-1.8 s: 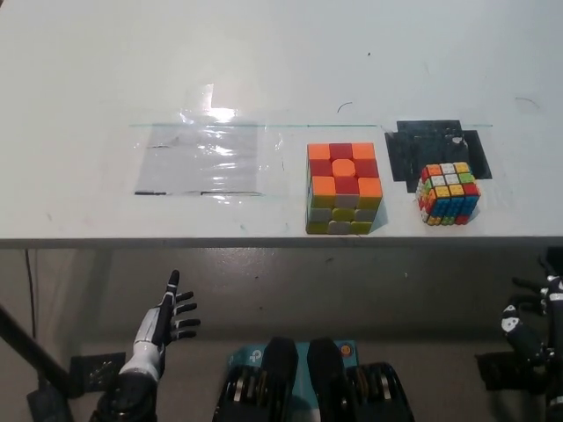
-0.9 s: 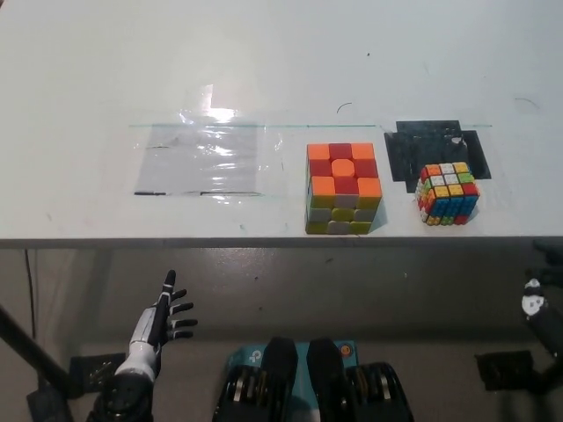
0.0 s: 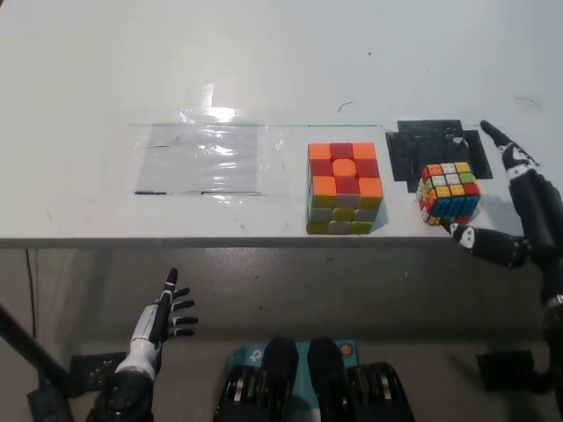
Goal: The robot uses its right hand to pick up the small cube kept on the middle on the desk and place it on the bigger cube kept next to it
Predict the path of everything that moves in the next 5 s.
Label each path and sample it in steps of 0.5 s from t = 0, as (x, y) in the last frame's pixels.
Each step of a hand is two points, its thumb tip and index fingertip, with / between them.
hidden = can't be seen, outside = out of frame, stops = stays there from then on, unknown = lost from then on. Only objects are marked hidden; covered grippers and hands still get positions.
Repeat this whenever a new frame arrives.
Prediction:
small multicolored puzzle cube: (448, 193) (448, 193) (447, 193) (443, 193) (443, 190) (445, 189) (446, 188) (446, 187) (447, 185) (437, 141) (408, 100)
left robot hand: (174, 270)/(189, 289) (174, 266)/(188, 286) (174, 263)/(188, 282) (175, 258)/(187, 277) (175, 252)/(186, 270) (175, 248)/(187, 264) (176, 244)/(188, 258) stops
right robot hand: (442, 221)/(482, 122) (432, 201)/(458, 112) (424, 195)/(445, 122) (409, 203)/(421, 132) (411, 200)/(413, 132) (413, 189)/(411, 158) (415, 181)/(409, 184) (416, 182)/(409, 186) (417, 178)/(410, 186) (405, 132)/(396, 124) (374, 93)/(364, 81)

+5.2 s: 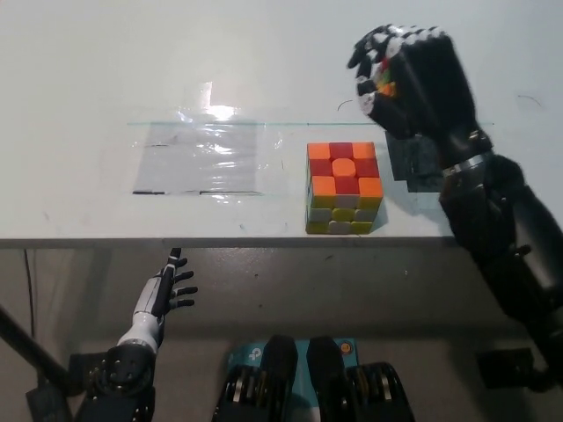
small multicolored puzzle cube: (394, 84) (357, 120) (362, 138) (358, 150) (346, 155) (342, 154) (341, 153) (332, 137) stops
left robot hand: (178, 244)/(186, 260) (179, 244)/(188, 261) (178, 244)/(186, 263) (177, 245)/(190, 262) (177, 244)/(188, 259) (178, 244)/(188, 258) (178, 244)/(188, 260) (178, 244)/(188, 261) (178, 245)/(189, 262) (178, 247)/(190, 266) (174, 253)/(189, 273)
right robot hand: (361, 78)/(349, 66) (318, 115)/(306, 103) (325, 131)/(312, 120) (322, 140)/(312, 117) (302, 138)/(298, 81) (298, 160)/(299, 80) (302, 170)/(303, 85) (304, 174)/(304, 88) (301, 176)/(300, 83) (309, 185)/(314, 84) (382, 237)/(401, 137)

